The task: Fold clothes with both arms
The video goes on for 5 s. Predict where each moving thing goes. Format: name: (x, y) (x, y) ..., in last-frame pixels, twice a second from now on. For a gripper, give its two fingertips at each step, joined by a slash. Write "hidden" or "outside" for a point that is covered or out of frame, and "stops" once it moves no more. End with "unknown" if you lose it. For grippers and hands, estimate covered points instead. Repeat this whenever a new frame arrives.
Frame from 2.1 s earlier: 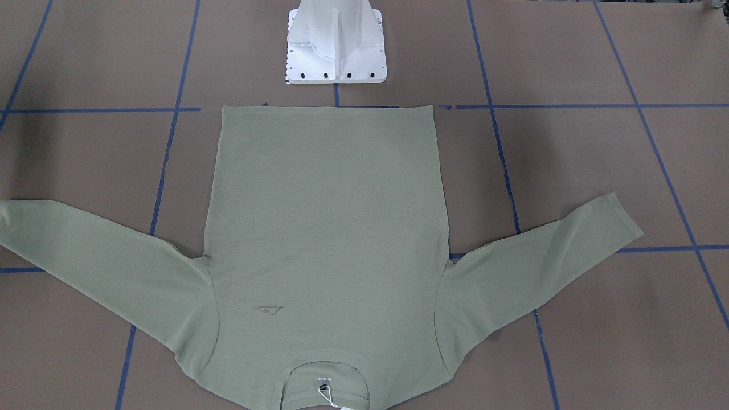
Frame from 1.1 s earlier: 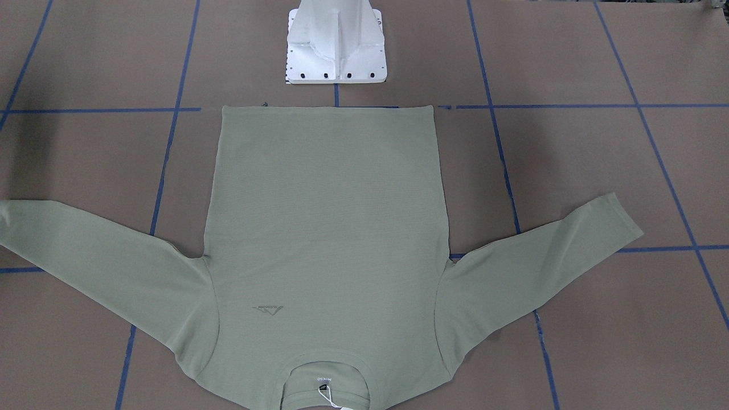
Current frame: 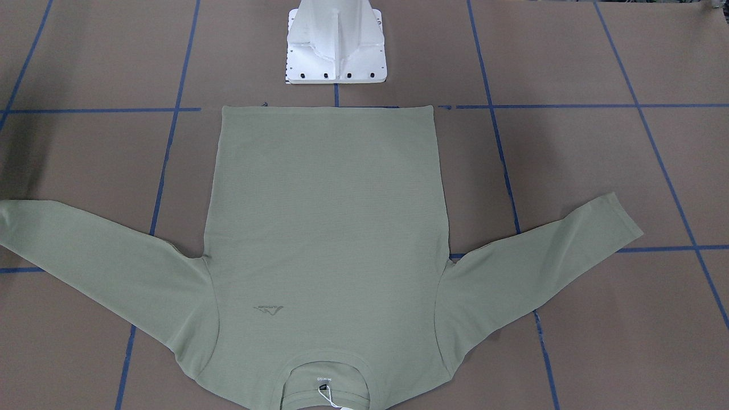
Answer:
green long-sleeve shirt: (321, 264) (321, 264) (321, 264) (321, 264) (321, 264) (322, 264) (324, 264) (331, 264) (344, 264) (355, 263) (355, 263)
robot's right gripper: outside outside (1, 231)/outside outside outside outside (6, 214)/(5, 215) (96, 200)/(94, 200) (312, 185)/(311, 186) (407, 207)/(406, 208) (442, 238)/(439, 238)

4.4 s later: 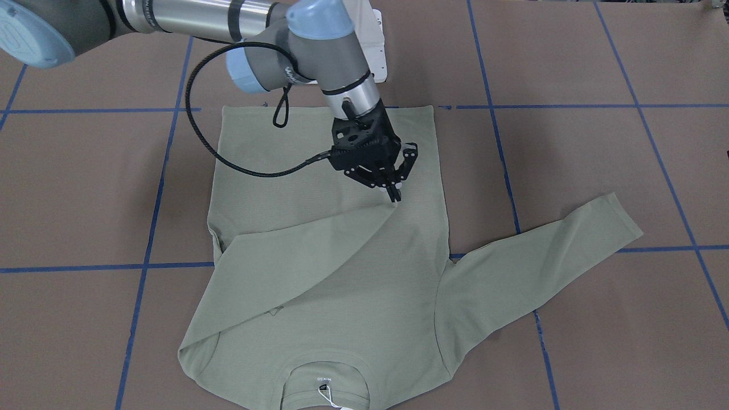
green long-sleeve shirt: (355, 263) (355, 263) (355, 263) (355, 263) (355, 263) (355, 263) (355, 263) (353, 263) (348, 263) (337, 261) (331, 261)
robot's left gripper: outside/(728, 157) outside/(725, 158) (726, 187)/(692, 174) (679, 211)/(648, 206) (659, 222)/(632, 220) (648, 231)/(623, 228) (639, 232)/(626, 231) (626, 232)/(625, 232) (567, 220)/(566, 219) (408, 199)/(407, 199) (276, 230)/(275, 231)
robot's right gripper: (395, 199)/(394, 199) (438, 235)/(435, 236) (467, 235)/(433, 237) (421, 228)/(375, 230) (286, 245)/(243, 244) (225, 236)/(183, 239) (220, 234)/(177, 237) (212, 228)/(170, 231) (149, 214)/(108, 218) (90, 198)/(49, 203) (78, 184)/(39, 189)

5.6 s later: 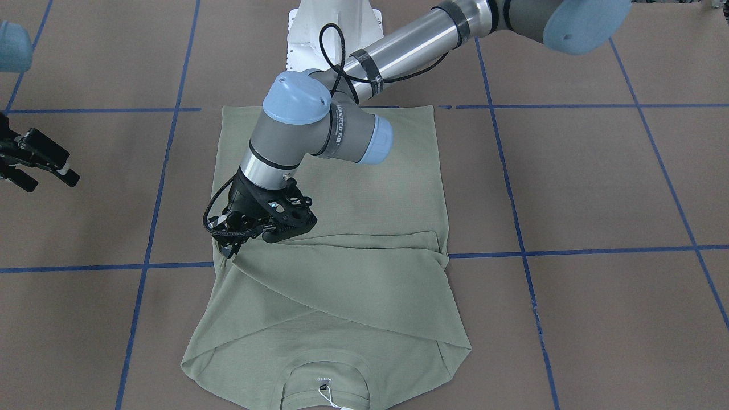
robot's left gripper: (229, 255)/(228, 256) (228, 236)/(208, 242) (277, 188)/(247, 193) (357, 161)/(330, 159) (370, 161)/(344, 158) (375, 162)/(349, 160) (376, 163)/(351, 160) (379, 159)/(354, 157) (381, 159)/(356, 156) (390, 158)/(366, 157) (412, 132)/(389, 135)
robot's right gripper: (76, 183)/(37, 188) (83, 181)/(44, 187) (156, 159)/(120, 162) (230, 137)/(198, 135) (251, 125)/(225, 119) (247, 120)/(227, 113) (239, 118)/(222, 111) (238, 113)/(222, 107) (233, 111)/(224, 107) (228, 107)/(228, 107) (234, 98)/(234, 98)

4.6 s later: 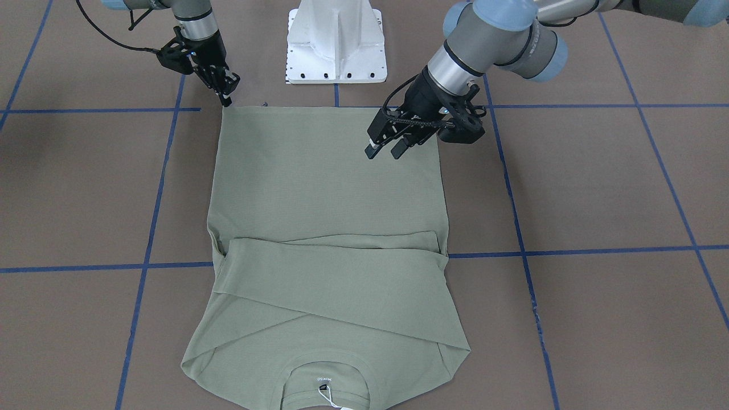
green long-sleeve shirt: (327, 261) (327, 261) (327, 261) (327, 261) (327, 261) (327, 261) (327, 252) (326, 243) (326, 234) (327, 255) (328, 277)
robot's left gripper: (392, 157)/(368, 156) (415, 130)/(392, 133) (431, 122)/(411, 127) (437, 111)/(420, 117) (439, 109)/(424, 114) (427, 108)/(427, 108) (421, 86)/(420, 86) (416, 58)/(416, 58) (418, 70)/(418, 70) (429, 156)/(429, 156) (466, 235)/(466, 236)
robot's right gripper: (229, 106)/(229, 106) (234, 98)/(234, 98) (234, 98)/(234, 97) (234, 99)/(233, 98) (233, 100)/(233, 100) (232, 101)/(232, 101) (230, 91)/(230, 91) (220, 64)/(220, 64) (206, 91)/(206, 91) (204, 182)/(204, 182) (175, 270)/(175, 270)

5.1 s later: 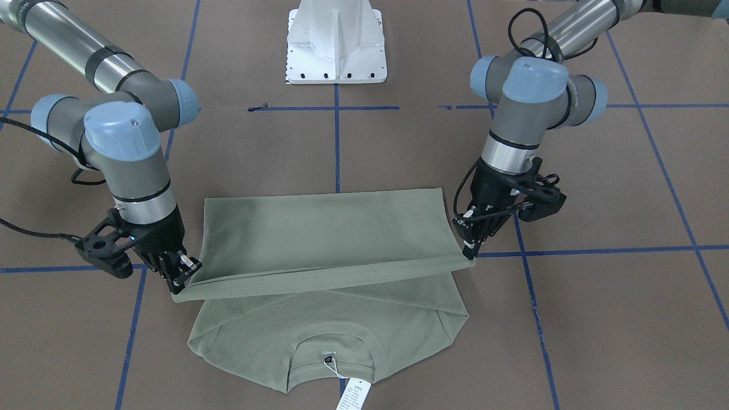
green long-sleeve shirt: (328, 282) (328, 285) (328, 287) (328, 287) (328, 287) (328, 287) (328, 287) (314, 275) (296, 259) (278, 238) (262, 192)
robot's left gripper: (468, 255)/(468, 255) (466, 303)/(465, 303) (465, 310)/(465, 310) (467, 309)/(461, 311) (465, 301)/(453, 304) (461, 291)/(448, 294) (461, 290)/(448, 293) (459, 289)/(447, 292) (454, 285)/(441, 288) (420, 249)/(408, 250) (391, 215)/(379, 215)
robot's right gripper: (177, 288)/(177, 288) (184, 321)/(184, 321) (187, 331)/(187, 331) (192, 332)/(191, 332) (202, 295)/(183, 286) (209, 228)/(190, 217) (216, 224)/(199, 212) (211, 219)/(205, 214) (205, 205)/(204, 205) (190, 131)/(189, 131) (214, 67)/(213, 67)

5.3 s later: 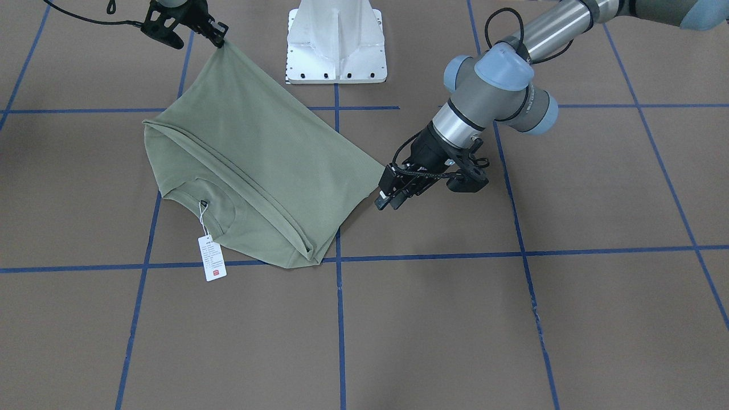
green long-sleeve shirt: (253, 167) (254, 167) (256, 167) (260, 169) (277, 185) (294, 201) (309, 217) (322, 236) (335, 255) (345, 270) (345, 270)
robot's left gripper: (390, 208)/(377, 208) (399, 188)/(382, 193) (397, 179)/(380, 185) (392, 176)/(377, 181) (388, 182)/(387, 182) (411, 204)/(410, 204) (438, 297)/(438, 297) (451, 375)/(450, 375) (448, 366)/(437, 372) (466, 303)/(448, 308) (478, 290)/(461, 296)
robot's right gripper: (222, 46)/(221, 46) (222, 66)/(204, 57) (211, 88)/(187, 73) (210, 93)/(186, 77) (214, 95)/(190, 79) (220, 96)/(196, 80) (223, 101)/(200, 86) (223, 121)/(201, 105) (248, 140)/(225, 127) (291, 156)/(257, 151) (308, 150)/(270, 159)

